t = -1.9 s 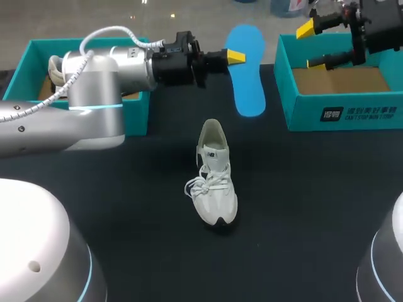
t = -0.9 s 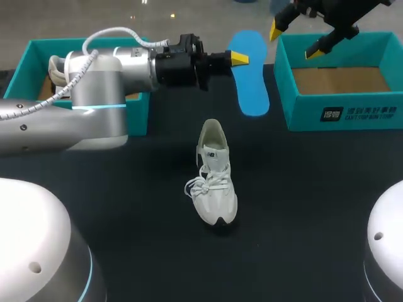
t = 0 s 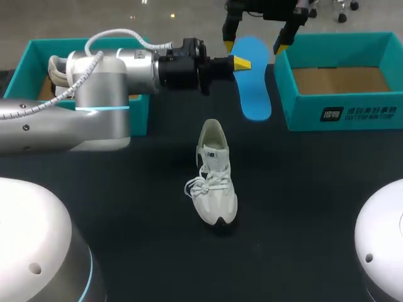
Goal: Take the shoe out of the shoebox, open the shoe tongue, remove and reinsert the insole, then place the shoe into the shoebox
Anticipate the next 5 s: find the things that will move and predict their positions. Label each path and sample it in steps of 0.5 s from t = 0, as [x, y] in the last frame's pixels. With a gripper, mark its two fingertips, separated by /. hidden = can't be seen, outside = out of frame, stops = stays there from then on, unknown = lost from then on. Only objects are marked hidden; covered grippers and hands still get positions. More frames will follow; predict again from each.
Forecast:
right gripper: [229, 52]/[277, 53] [225, 54]/[274, 52] [224, 54]/[273, 51] [223, 53]/[272, 51] [229, 47]/[276, 48] [248, 37]/[289, 47] [267, 33]/[298, 52] [281, 30]/[303, 56] [297, 43]/[307, 73] [300, 51]/[305, 81] [301, 52]/[305, 82]

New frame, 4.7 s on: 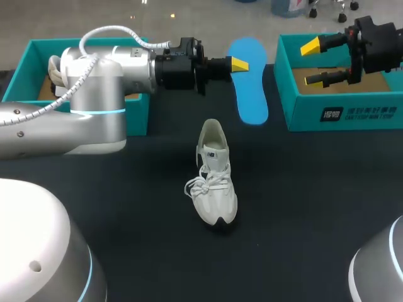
black and blue insole: [249, 79] [247, 81] [245, 76] [243, 70] [243, 65] [243, 67] [241, 70] [242, 69] [242, 71] [245, 73] [253, 71]
left gripper: [249, 66]/[248, 69] [248, 70]/[247, 72] [245, 72]/[245, 73] [243, 72]/[243, 72] [243, 73]/[243, 71] [243, 75]/[242, 73] [241, 77]/[241, 74] [243, 72]/[243, 67] [242, 72]/[242, 67] [244, 72]/[244, 69] [252, 69]/[253, 66]
right gripper: [301, 52]/[305, 82] [301, 52]/[305, 82] [301, 52]/[305, 82] [301, 52]/[305, 82] [301, 52]/[305, 82] [301, 52]/[305, 82] [301, 52]/[305, 82] [301, 52]/[305, 82] [301, 52]/[305, 82] [301, 52]/[305, 82] [285, 53]/[291, 83]

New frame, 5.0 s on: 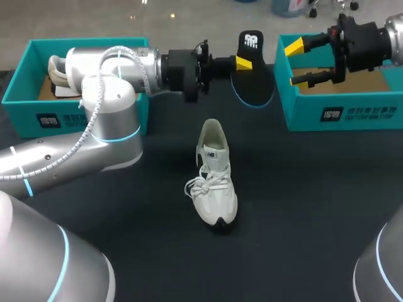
black and blue insole: [253, 71] [263, 69] [268, 66] [269, 66] [275, 65] [280, 65] [284, 65] [283, 65] [281, 57] [275, 45] [269, 42]
left gripper: [252, 69]/[253, 66] [263, 67]/[263, 64] [267, 65]/[267, 62] [268, 64]/[268, 60] [249, 79]/[251, 53] [220, 80]/[223, 51] [185, 83]/[193, 57] [154, 87]/[165, 66] [140, 86]/[154, 65] stops
right gripper: [285, 53]/[291, 83] [272, 59]/[276, 77] [268, 66]/[271, 73] [268, 68]/[269, 70] [275, 67]/[275, 70] [280, 67]/[280, 70] [283, 69]/[284, 71] [283, 69]/[283, 72] [280, 62]/[281, 65] [274, 54]/[275, 56] [268, 52]/[269, 53]

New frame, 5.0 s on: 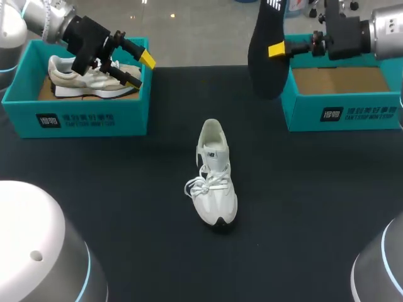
black and blue insole: [269, 42] [256, 39] [245, 48] [234, 56] [223, 65] [221, 72] [219, 79] [221, 82] [223, 82] [219, 82] [214, 84]
right gripper: [268, 52]/[269, 53] [255, 48]/[256, 50] [244, 58]/[246, 60] [234, 68]/[235, 70] [223, 78]/[224, 80] [221, 86]/[222, 88] [219, 93]/[220, 95] [220, 96]/[221, 98] [222, 96]/[223, 98] [218, 96]/[219, 98] [214, 99]/[215, 101]

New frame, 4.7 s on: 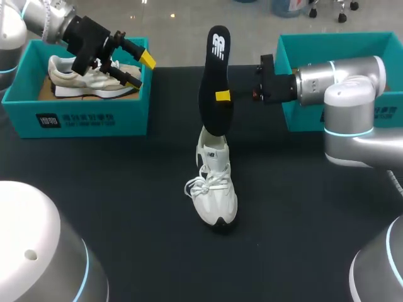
black and blue insole: [216, 82] [213, 85] [211, 88] [211, 97] [212, 107] [212, 118] [212, 126] [212, 126] [211, 128] [211, 137] [211, 141]
right gripper: [215, 96]/[217, 98] [213, 100]/[214, 102] [210, 104]/[211, 106] [211, 112]/[212, 114] [212, 122]/[213, 124] [212, 132]/[213, 134] [212, 140]/[213, 142] [212, 137]/[213, 140] [210, 131]/[212, 134] [211, 141]/[212, 143] [209, 140]/[211, 142]

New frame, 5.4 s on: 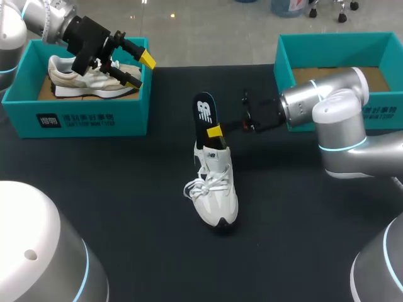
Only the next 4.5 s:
black and blue insole: [210, 140] [211, 153] [211, 153] [212, 158] [213, 163] [213, 166] [214, 170] [214, 172] stops
right gripper: [208, 133]/[209, 136] [209, 146]/[210, 148] [207, 138]/[208, 140] [207, 138]/[208, 140] [207, 144]/[208, 146] [206, 145]/[207, 147] [205, 145]/[206, 147] [204, 146]/[205, 148] [202, 145]/[204, 147] [201, 144]/[203, 146]

